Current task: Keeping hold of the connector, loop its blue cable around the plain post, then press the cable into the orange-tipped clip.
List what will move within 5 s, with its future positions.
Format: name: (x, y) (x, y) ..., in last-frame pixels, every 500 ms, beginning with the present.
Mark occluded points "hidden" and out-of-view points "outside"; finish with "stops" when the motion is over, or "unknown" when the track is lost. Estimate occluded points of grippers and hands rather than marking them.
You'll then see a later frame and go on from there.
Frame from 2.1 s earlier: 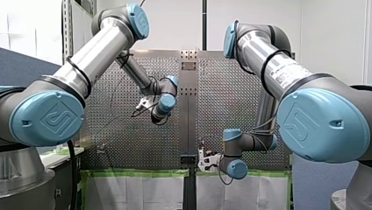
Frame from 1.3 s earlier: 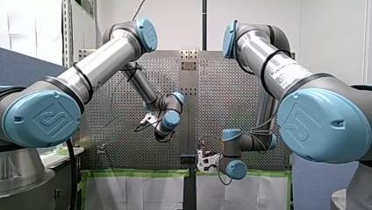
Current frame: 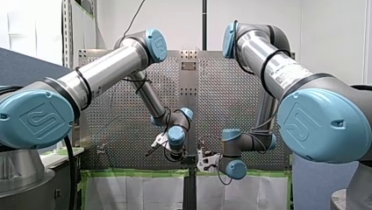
thin blue cable with connector: (148, 155) (148, 155) (148, 155) (148, 155) (148, 155) (149, 155) (152, 154) (155, 153) (159, 151) (161, 149) (163, 147)
robot's left gripper: (178, 156) (185, 156) (187, 158) (186, 156) (184, 156) (184, 155) (191, 153) (189, 150) (187, 148) (188, 146) (189, 142)
robot's right gripper: (210, 157) (210, 157) (210, 157) (210, 157) (210, 158) (212, 157) (219, 156) (225, 153) (231, 151) (236, 149) (240, 147)

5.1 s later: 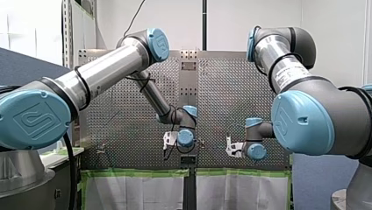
robot's left gripper: (189, 141) (187, 134) (185, 134) (186, 135) (191, 139) (197, 143) (200, 143) (200, 143) (198, 146) (198, 143) (191, 146)
robot's right gripper: (241, 147) (240, 142) (240, 142) (239, 142) (239, 143) (238, 144) (238, 144) (237, 144) (240, 151) (235, 157) (230, 165)

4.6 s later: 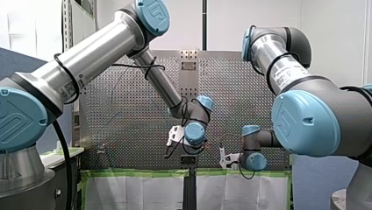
thin blue cable with connector: (163, 147) (160, 149) (160, 148) (160, 148) (159, 149) (158, 151) (157, 153) (156, 155) stops
robot's left gripper: (197, 143) (189, 145) (186, 146) (183, 145) (178, 144) (176, 144) (178, 133) (184, 123) (184, 114) (181, 114) (175, 109)
robot's right gripper: (233, 159) (230, 166) (231, 158) (231, 146) (235, 156) (230, 160) (227, 160) (224, 159) (221, 158) (219, 158) (217, 158)

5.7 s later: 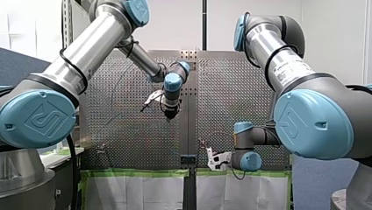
robot's left gripper: (171, 118) (171, 125) (173, 131) (173, 127) (171, 133) (171, 135) (171, 147) (171, 157) (172, 164) (170, 168) (169, 173)

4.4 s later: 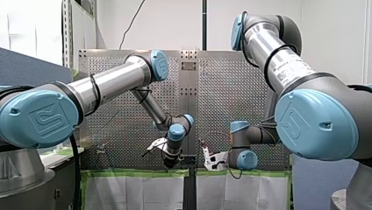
thin blue cable with connector: (154, 157) (154, 157) (154, 157) (154, 157) (155, 156) (156, 155) (159, 153) (162, 151) (164, 149) stops
robot's left gripper: (170, 167) (169, 172) (169, 174) (170, 174) (175, 170) (175, 161) (175, 158) (184, 154) (188, 148) (190, 144) (190, 144)
robot's right gripper: (214, 159) (214, 159) (214, 158) (214, 159) (217, 159) (222, 159) (228, 157) (234, 155) (237, 152) (238, 151) (240, 150)

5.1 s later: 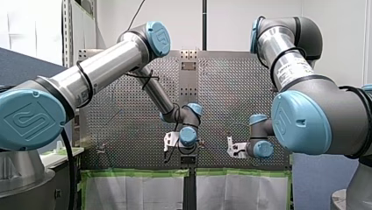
robot's left gripper: (190, 144) (191, 142) (190, 144) (187, 143) (186, 138) (185, 133) stops
robot's right gripper: (240, 150) (241, 148) (243, 148) (243, 146) (244, 142) (246, 137) stops

